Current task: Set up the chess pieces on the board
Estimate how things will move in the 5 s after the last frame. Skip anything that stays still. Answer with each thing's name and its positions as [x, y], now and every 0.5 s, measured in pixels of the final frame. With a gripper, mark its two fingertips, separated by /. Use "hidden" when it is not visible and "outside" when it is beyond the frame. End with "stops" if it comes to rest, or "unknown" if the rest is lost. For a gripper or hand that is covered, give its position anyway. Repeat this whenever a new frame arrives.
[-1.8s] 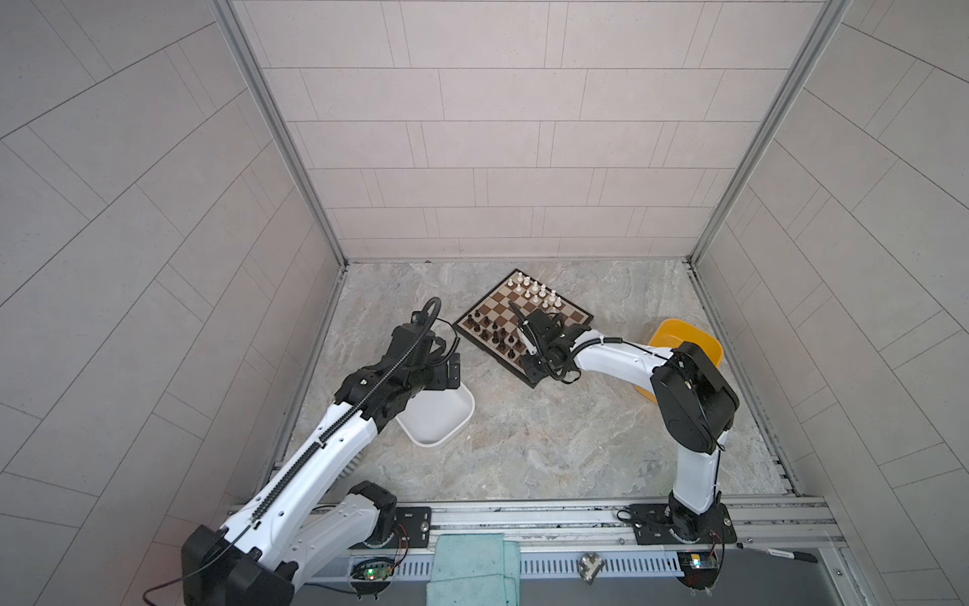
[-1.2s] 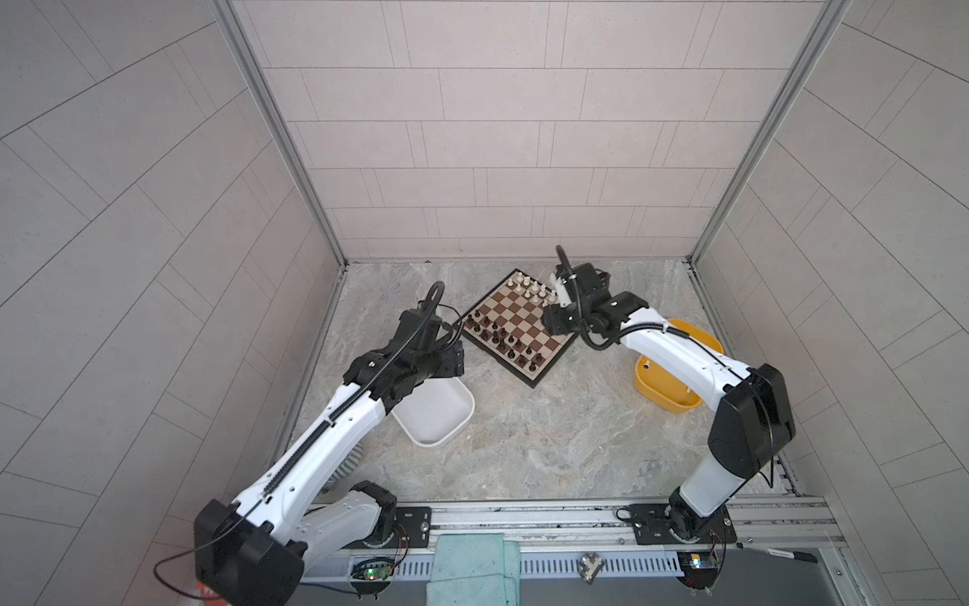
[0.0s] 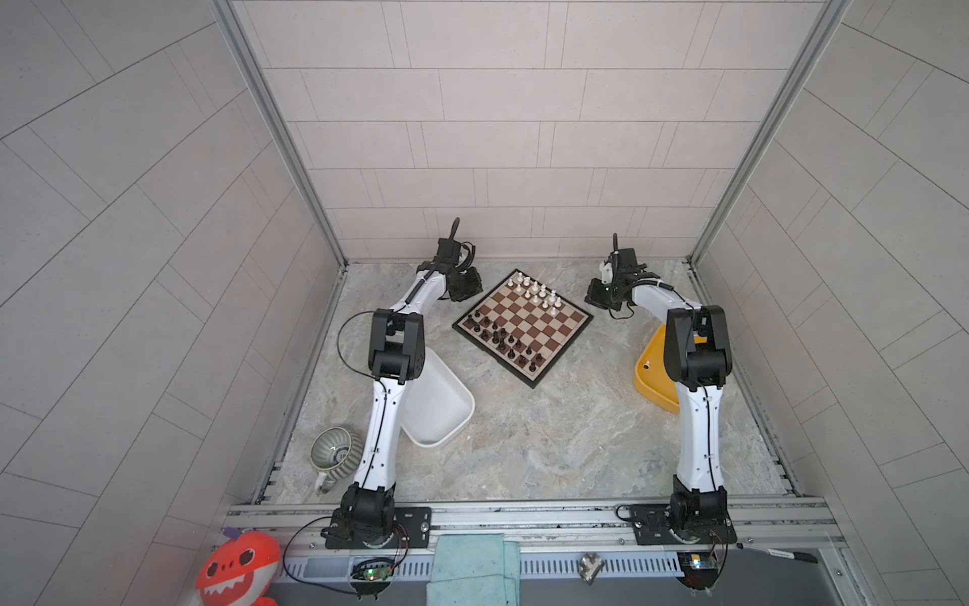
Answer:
chessboard: [522, 326] [522, 326] [533, 347] [548, 377] [551, 382] [553, 387] [553, 394] stops
left gripper: [472, 297]/[480, 289] [475, 301]/[483, 294] [491, 311]/[500, 305] [516, 329]/[527, 324] [516, 333]/[527, 329] [519, 335]/[530, 332] [523, 334]/[534, 331] [515, 327]/[524, 320] [500, 331]/[506, 317] [497, 341]/[503, 327] [497, 342]/[503, 328]
right gripper: [591, 305]/[586, 298] [592, 314]/[587, 308] [600, 341]/[595, 335] [607, 377]/[601, 370] [618, 384]/[612, 376] [624, 394]/[620, 386] [624, 400]/[620, 391] [614, 392]/[609, 381] [596, 390]/[591, 380] [593, 396]/[588, 387] [592, 397]/[588, 388]

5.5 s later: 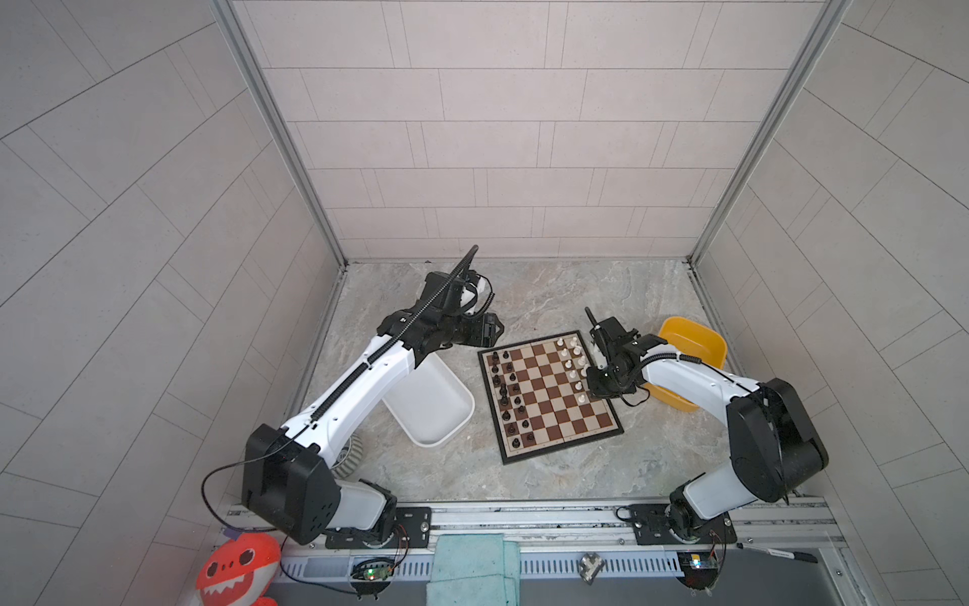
yellow plastic tray: [686, 364] [686, 364] [685, 364] [681, 365] [669, 369] [657, 356] [659, 357] [658, 362] [653, 370] stops
white chess piece: hidden hidden hidden [657, 367] hidden [618, 366] [623, 372] [629, 367] [635, 354] hidden hidden
white chess piece: hidden hidden hidden hidden [683, 382] [663, 377] [665, 377] [666, 375] stops
white chess piece: hidden hidden hidden hidden [654, 394] [641, 376] [643, 379] hidden hidden hidden hidden
left gripper: [497, 344]/[503, 330] [497, 344]/[503, 330] [497, 355]/[502, 342] [497, 371]/[501, 359] stops
right gripper: [594, 398]/[589, 389] [596, 391]/[593, 381] [627, 383]/[622, 373] [663, 377]/[656, 367] [636, 362]/[629, 353] [651, 346]/[645, 337] [660, 365]/[654, 356] [653, 363]/[646, 355] [636, 346]/[629, 339] [632, 344]/[624, 339] [633, 355]/[624, 351]

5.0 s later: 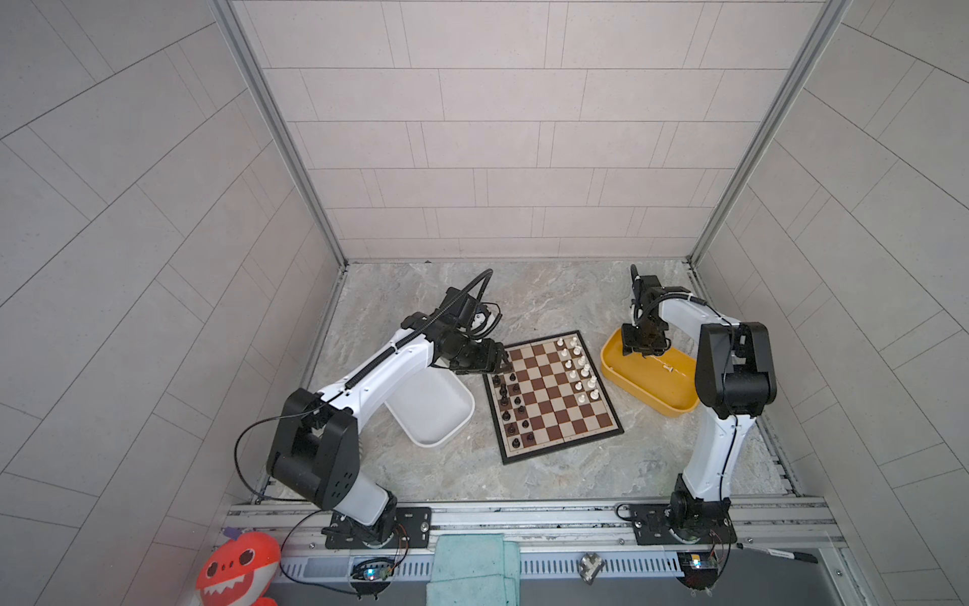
left gripper: [501, 371]/[506, 361] [503, 371]/[507, 361] [503, 371]/[507, 361] [503, 371]/[507, 361] [503, 371]/[507, 361] [503, 371]/[507, 361] [503, 371]/[507, 360] [503, 370]/[507, 360] [503, 370]/[507, 359] [507, 365]/[513, 355] [528, 345]/[538, 336]
right gripper: [633, 355]/[624, 351] [631, 353]/[624, 350] [630, 351]/[622, 348] [627, 349]/[620, 346] [624, 347]/[617, 344] [621, 344]/[613, 341] [620, 344]/[613, 340] [620, 344]/[612, 340] [619, 344]/[612, 339] [651, 339]/[647, 333] [571, 368]/[566, 362]

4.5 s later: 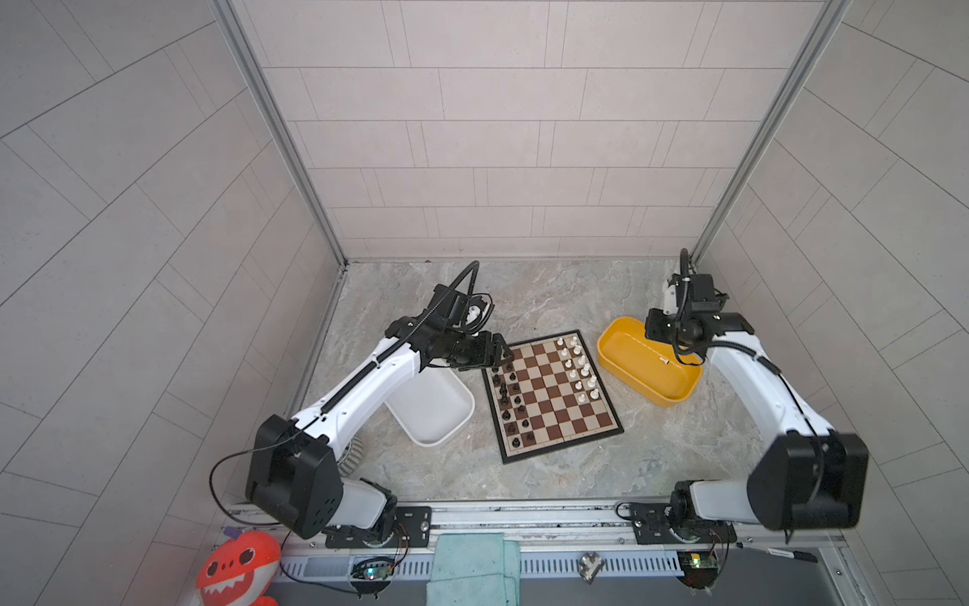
white chess piece: hidden [568, 356] [556, 368] [556, 367] hidden hidden hidden hidden hidden hidden [604, 418]
left gripper: [507, 365]/[513, 355] [528, 345]/[538, 336] [551, 365]/[559, 359] [554, 368]/[560, 363] [555, 370]/[560, 365] [561, 379]/[566, 374] [597, 417]/[604, 412] [602, 424]/[608, 418] [603, 426]/[611, 420] [605, 418]/[616, 411] [563, 391]/[574, 379]
right gripper: [651, 339]/[647, 333] [571, 368]/[566, 362] [559, 380]/[556, 374] [559, 379]/[556, 372] [566, 382]/[562, 369] [603, 384]/[592, 362] [662, 368]/[654, 351] stops

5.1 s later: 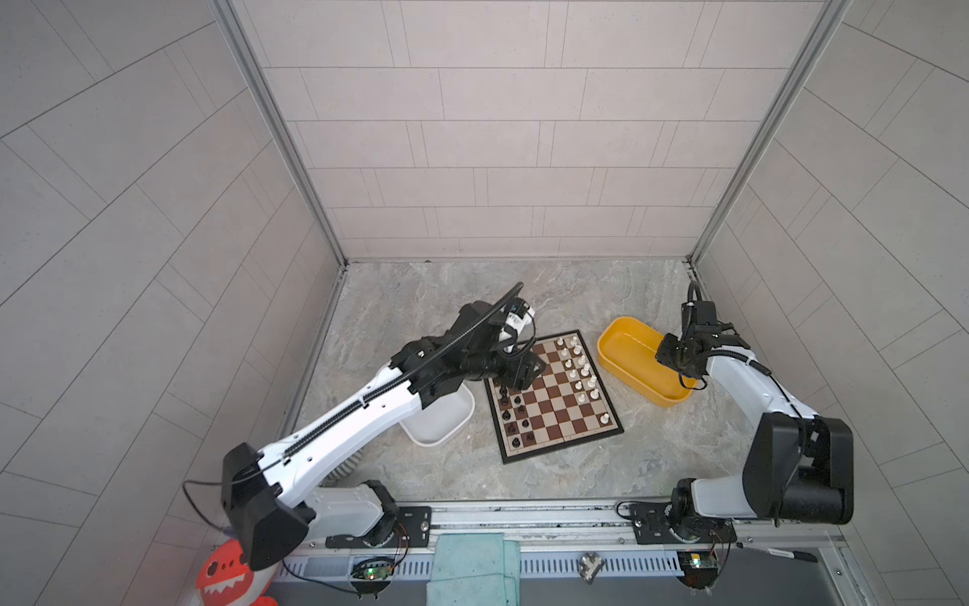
yellow plastic tray: [650, 361] [652, 359] [659, 360] [667, 361] [650, 373] [657, 375] [674, 372] stops
white chess piece: hidden [665, 358] hidden hidden [645, 365] [651, 360] [660, 352] hidden hidden hidden hidden
left gripper: [533, 382]/[544, 367] [522, 395]/[532, 379] [518, 400]/[528, 383] [518, 400]/[528, 383] [518, 400]/[528, 383] [518, 401]/[529, 384] [519, 401]/[530, 385] [519, 401]/[530, 385] [519, 401]/[530, 385] [523, 398]/[534, 381] [527, 394]/[538, 377]
right gripper: [663, 364]/[657, 355] [670, 352]/[664, 343] [666, 360]/[660, 351] [655, 375]/[649, 365] [624, 356]/[616, 347] [637, 351]/[630, 343] [673, 353]/[666, 345] [664, 356]/[656, 349] stops

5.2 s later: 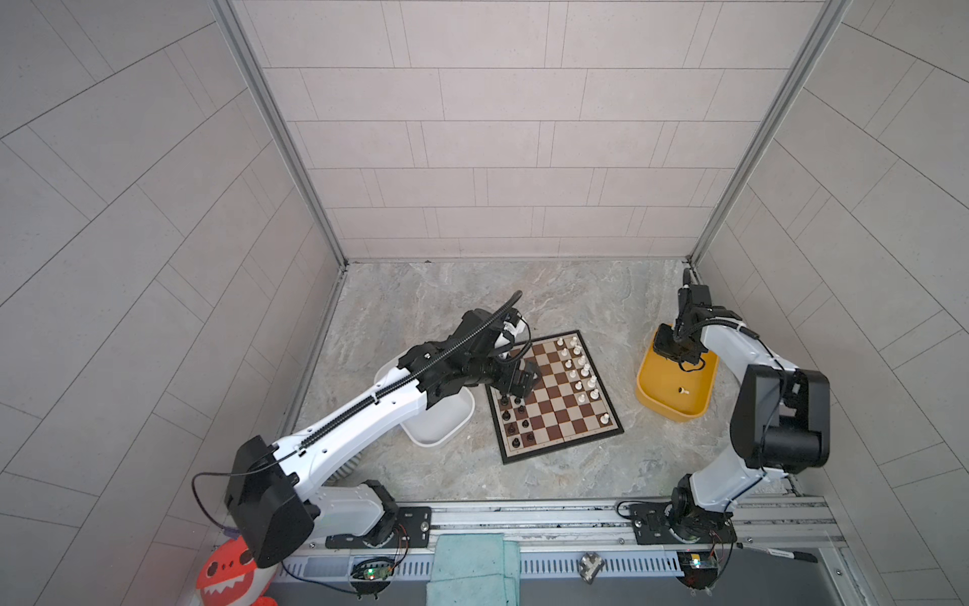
white chess piece: hidden [575, 324] [541, 344] [541, 344] hidden hidden hidden hidden hidden hidden hidden
left gripper: [528, 392]/[539, 376] [532, 329]/[536, 321] [535, 330]/[541, 324] [538, 343]/[543, 337] [553, 357]/[557, 351] [583, 394]/[589, 389] [597, 411]/[603, 406] [598, 413]/[605, 408] [599, 413]/[607, 408] [600, 412]/[610, 409] [599, 392]/[609, 388]
right gripper: [659, 353]/[654, 348] [592, 339]/[589, 332] [545, 355]/[542, 348] [545, 355]/[542, 347] [590, 347]/[580, 328] [643, 365]/[633, 344] [657, 379]/[650, 361] stops

